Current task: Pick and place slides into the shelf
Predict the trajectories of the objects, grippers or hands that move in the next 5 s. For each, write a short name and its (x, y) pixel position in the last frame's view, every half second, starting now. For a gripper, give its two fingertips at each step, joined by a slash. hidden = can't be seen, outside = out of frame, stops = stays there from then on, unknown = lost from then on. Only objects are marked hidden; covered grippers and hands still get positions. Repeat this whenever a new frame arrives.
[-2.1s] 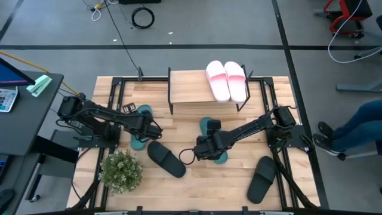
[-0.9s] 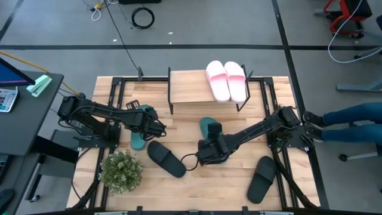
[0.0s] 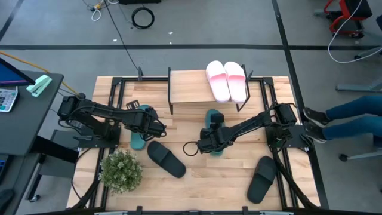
teal slide: (214, 133) (205, 141) (199, 114) (200, 88) (200, 84) stops
robot's right gripper: (213, 127)/(213, 126) (203, 132)/(203, 132) (199, 103)/(199, 103) (202, 76)/(202, 75) (199, 74)/(199, 73) (203, 74)/(203, 73) (205, 74)/(207, 68) (203, 73)/(206, 67) (204, 73)/(207, 67) (206, 75)/(209, 70) (202, 87)/(204, 81)

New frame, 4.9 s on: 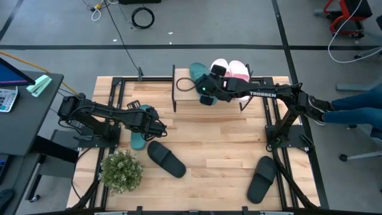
teal slide: (203, 84) (203, 84) (204, 84) (204, 83) (208, 82) (210, 82) stops
robot's left gripper: (143, 116)/(143, 117) (144, 116)/(144, 117) (148, 117)/(148, 118) (150, 118)/(150, 118) (150, 118)/(150, 118) (150, 118)/(150, 118) (147, 116)/(148, 121) (134, 119)/(135, 127) (137, 113)/(138, 117) (140, 118)/(140, 118) (141, 121)/(141, 121)
robot's right gripper: (205, 84)/(208, 78) (187, 83)/(187, 82) (190, 76)/(190, 76) (191, 78)/(191, 78) (200, 75)/(200, 75) (201, 75)/(201, 73) (200, 90)/(201, 86) (206, 123)/(207, 119) (206, 132)/(207, 128) stops

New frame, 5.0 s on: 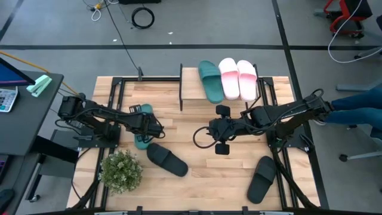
teal slide: (143, 127) (158, 119) (175, 101) (188, 89) (191, 81) stops
robot's left gripper: (141, 121)/(141, 121) (154, 112)/(154, 112) (170, 91)/(170, 91) (183, 78)/(183, 78) (187, 73)/(187, 73) (187, 72)/(188, 73) (187, 72)/(191, 77) (184, 67)/(189, 74) (187, 68)/(191, 75) (189, 71)/(193, 78) (189, 73)/(193, 79)
robot's right gripper: (207, 134)/(207, 130) (206, 129)/(207, 124) (210, 130)/(211, 126) (211, 130)/(212, 126) (213, 130)/(214, 126) stops

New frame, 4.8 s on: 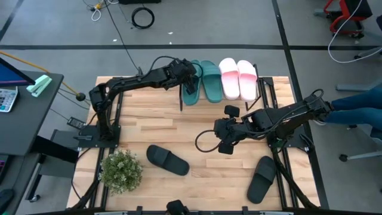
robot's left gripper: (189, 72)/(193, 78) (191, 74)/(195, 82) (192, 81)/(196, 90) (188, 79)/(191, 88) (170, 66)/(174, 74) (166, 67)/(170, 76) (164, 62)/(169, 70) (163, 64)/(167, 72) stops
robot's right gripper: (215, 131)/(216, 127) (215, 131)/(216, 127) (215, 131)/(216, 127) (214, 130)/(215, 126) (197, 94)/(199, 91) (200, 68)/(200, 67) (190, 73)/(190, 72) (194, 77)/(194, 77) (200, 72)/(200, 72) stops

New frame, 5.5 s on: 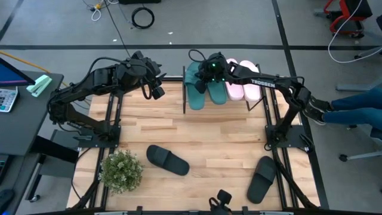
robot's left gripper: (161, 65)/(166, 73) (161, 65)/(166, 73) (162, 64)/(167, 72) (162, 64)/(167, 72) (162, 65)/(167, 72) (164, 64)/(168, 71) (176, 64)/(180, 70) (187, 67)/(190, 73) (189, 75)/(192, 80) (188, 75)/(190, 80) (186, 75)/(189, 80)
robot's right gripper: (199, 77)/(199, 77) (203, 67)/(203, 67) (198, 64)/(198, 64) (196, 67)/(196, 67) (198, 69)/(198, 69) (199, 73)/(199, 73) (198, 75)/(198, 75) (198, 75)/(198, 75) (198, 76)/(198, 76) (198, 78)/(198, 78) (201, 84)/(201, 84)

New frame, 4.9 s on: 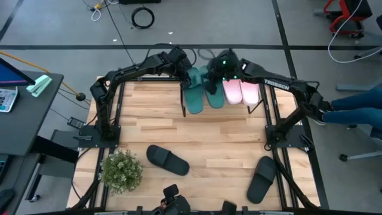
robot's left gripper: (186, 75)/(189, 80) (186, 75)/(189, 80) (187, 71)/(190, 76) (191, 69)/(193, 74) (191, 69)/(194, 74) (191, 69)/(194, 74) (191, 68)/(194, 73) (190, 67)/(193, 73) (183, 77)/(185, 82) (177, 116)/(179, 122) (175, 148)/(177, 155)
robot's right gripper: (201, 76)/(201, 76) (197, 95)/(197, 95) (197, 97)/(197, 97) (193, 96)/(193, 96) (194, 85)/(194, 85) (199, 87)/(199, 87) (197, 92)/(197, 92) (197, 88)/(197, 88) (207, 122)/(207, 122) (215, 163)/(214, 163) (218, 164)/(217, 161)

